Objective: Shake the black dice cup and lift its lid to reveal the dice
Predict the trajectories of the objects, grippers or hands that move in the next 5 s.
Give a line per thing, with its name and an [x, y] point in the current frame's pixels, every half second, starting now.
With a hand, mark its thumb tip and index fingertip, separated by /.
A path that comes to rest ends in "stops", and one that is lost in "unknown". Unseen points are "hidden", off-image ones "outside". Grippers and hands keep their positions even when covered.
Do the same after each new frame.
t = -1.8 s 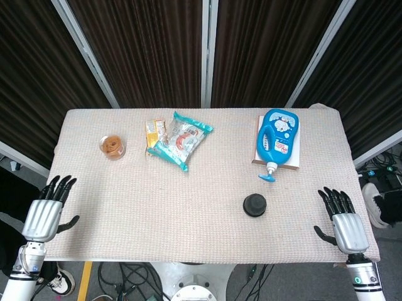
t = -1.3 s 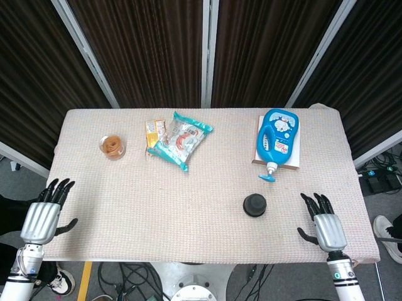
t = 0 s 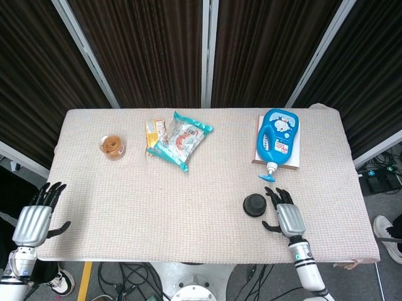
black dice cup lid: [255, 204] [255, 204] [255, 204] [254, 204] [254, 204] [257, 201] [249, 200] [244, 197] [266, 183] [280, 193] [271, 182]
black dice cup base: [254, 206] [254, 206] [254, 206] [254, 206] [254, 206] [256, 202] [248, 201] [244, 197] [266, 184] [274, 191] [269, 182]
right robot hand: [263, 221]/[265, 187] [256, 218]/[259, 184] [254, 219]/[257, 185] [252, 219]/[255, 185] [251, 217]/[255, 184] [254, 214]/[255, 188] [247, 214]/[247, 187] [242, 211]/[242, 182] [264, 196]/[264, 170] [266, 209]/[279, 166] [264, 197]/[270, 165]

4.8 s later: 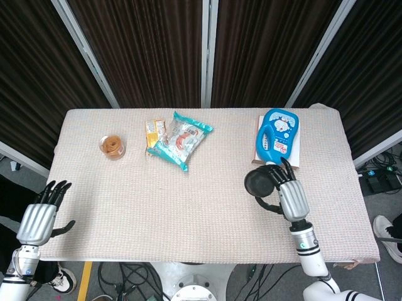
black dice cup lid: [259, 182] [288, 182] [285, 179] [245, 187] [283, 182] [245, 186] [239, 186] [243, 188] [259, 187] [229, 200] [247, 207]
black dice cup base: [258, 183] [285, 181] [283, 180] [245, 187] [281, 182] [244, 186] [239, 187] [243, 189] [259, 188] [229, 200] [246, 208]
right robot hand: [256, 197]/[258, 168] [276, 196]/[290, 159] [280, 193]/[283, 166] [245, 200]/[242, 173] [280, 196]/[281, 166] [242, 200]/[243, 171] [239, 200]/[236, 172] [242, 202]/[240, 174] [258, 201]/[257, 172] [229, 213]/[226, 186] [247, 220]/[243, 194]

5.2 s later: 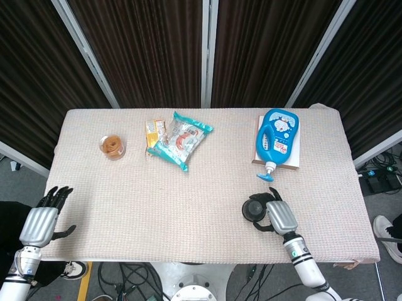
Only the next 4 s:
black dice cup lid: [254, 209] [254, 208] [253, 210] [254, 210] [256, 207] [268, 204] [283, 204] stops
right robot hand: [254, 223]/[250, 197] [253, 221]/[249, 195] [254, 225]/[249, 189] [254, 222]/[252, 193] [255, 218]/[257, 194] [267, 216]/[270, 191] [284, 215]/[288, 186] [290, 217]/[293, 177] [304, 219]/[303, 179]

